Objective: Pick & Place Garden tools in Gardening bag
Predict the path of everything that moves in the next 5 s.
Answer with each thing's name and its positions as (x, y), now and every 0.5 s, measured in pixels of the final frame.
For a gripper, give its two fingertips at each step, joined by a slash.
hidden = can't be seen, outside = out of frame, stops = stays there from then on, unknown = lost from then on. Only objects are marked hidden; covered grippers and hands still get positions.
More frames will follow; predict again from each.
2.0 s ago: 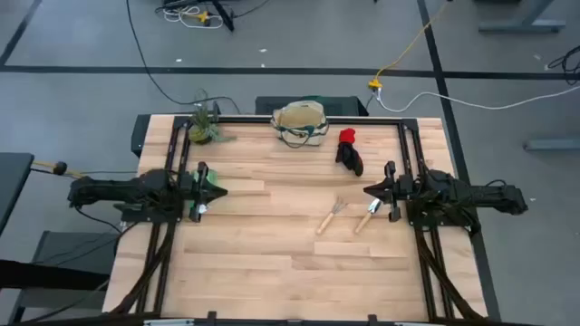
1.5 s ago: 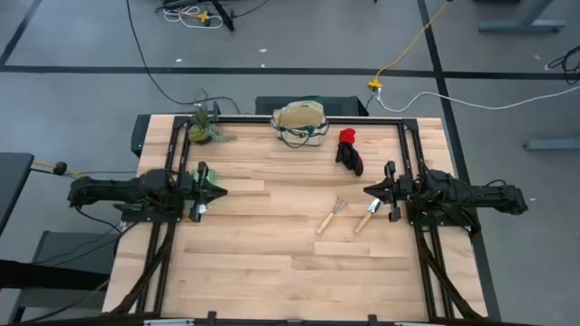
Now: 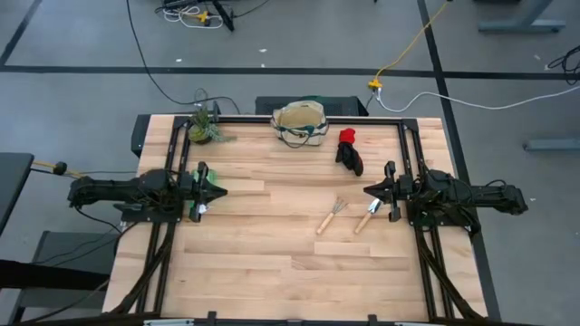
robot's left gripper: (228, 192)/(228, 194) (228, 192)/(228, 194) (228, 192)/(228, 194) (228, 192)/(228, 194) (228, 191)/(228, 193) (228, 191)/(228, 193) (218, 178)/(218, 180) (216, 174)/(215, 176) (221, 169)/(221, 171) (219, 159)/(219, 161) (224, 155)/(224, 158)

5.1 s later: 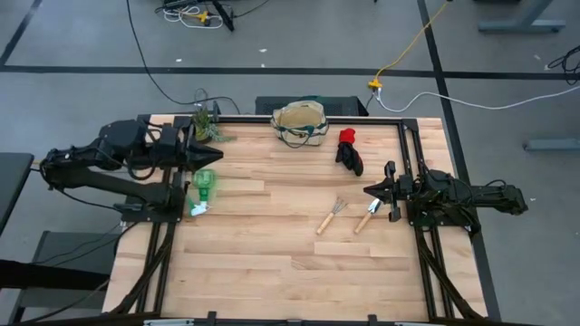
robot's left gripper: (225, 154)/(225, 157) (229, 156)/(228, 159) (230, 163)/(230, 166) (230, 164)/(229, 167) (230, 164)/(229, 167) (230, 165)/(229, 168) (227, 178)/(226, 180) (224, 185)/(223, 187) (218, 190)/(216, 192) (210, 194)/(210, 195) (213, 203)/(212, 203)

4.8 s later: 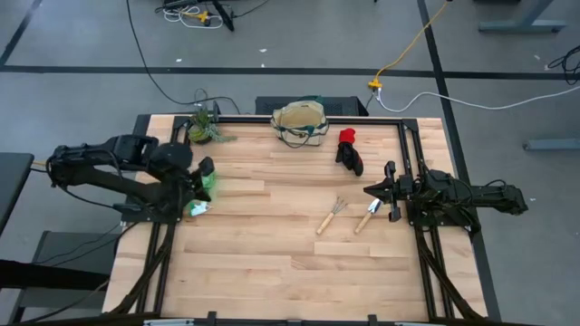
robot's left gripper: (210, 201)/(210, 201) (213, 205)/(212, 205) (215, 209)/(215, 209) (215, 218)/(214, 219) (217, 216)/(210, 218) (222, 213)/(205, 218) (215, 204)/(199, 205) (212, 202)/(197, 203) stops

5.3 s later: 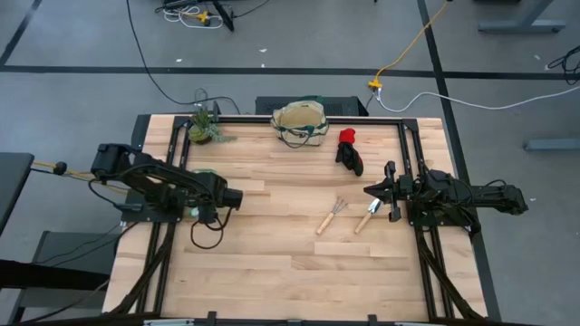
green spray bottle: (201, 190) (202, 190) (203, 190) (204, 190) (204, 190) (204, 189) (205, 188) (206, 187) (221, 183) (240, 175) (252, 170)
robot's left gripper: (213, 201)/(199, 201) (212, 201)/(199, 200) (214, 199)/(202, 200) (215, 201)/(203, 202) (213, 199)/(200, 200) (214, 199)/(201, 200) (212, 199)/(203, 199) (212, 197)/(203, 197) (231, 192)/(223, 194) (255, 183)/(247, 187) (266, 179)/(258, 184)

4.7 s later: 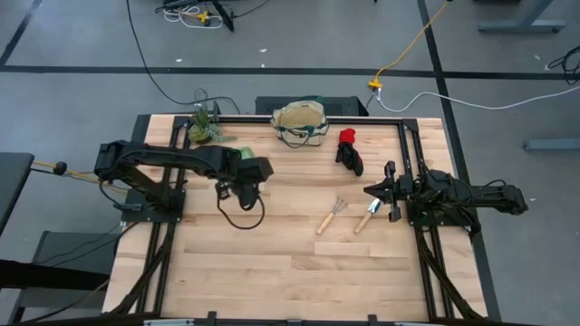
green spray bottle: (246, 172) (256, 169) (258, 164) (263, 158) (266, 157) (268, 159) (268, 161) stops
robot's left gripper: (259, 181)/(251, 185) (271, 177)/(264, 183) (272, 169)/(266, 175) (280, 158)/(274, 166) (281, 154)/(277, 163) (284, 161)/(281, 170) (284, 162)/(281, 171) (284, 162)/(281, 170) (284, 163)/(282, 172) (283, 163)/(282, 172) (286, 158)/(285, 167)

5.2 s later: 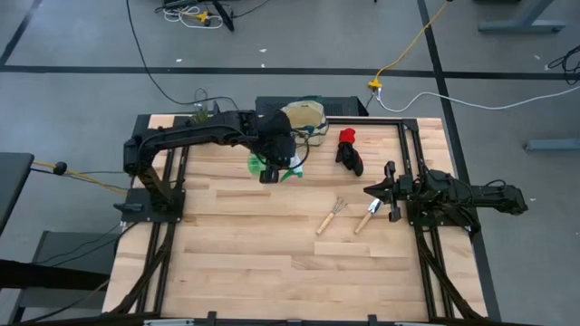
robot's left gripper: (289, 158)/(288, 167) (287, 165)/(286, 174) stops
robot's right gripper: (364, 191)/(364, 190) (364, 191)/(364, 190) (364, 189)/(364, 187) (364, 186)/(364, 185) (367, 187)/(367, 186) (375, 176)/(375, 176) (376, 166)/(376, 166) (364, 164)/(364, 164) (351, 169)/(351, 168) (337, 173)/(339, 171) (326, 175)/(330, 174)

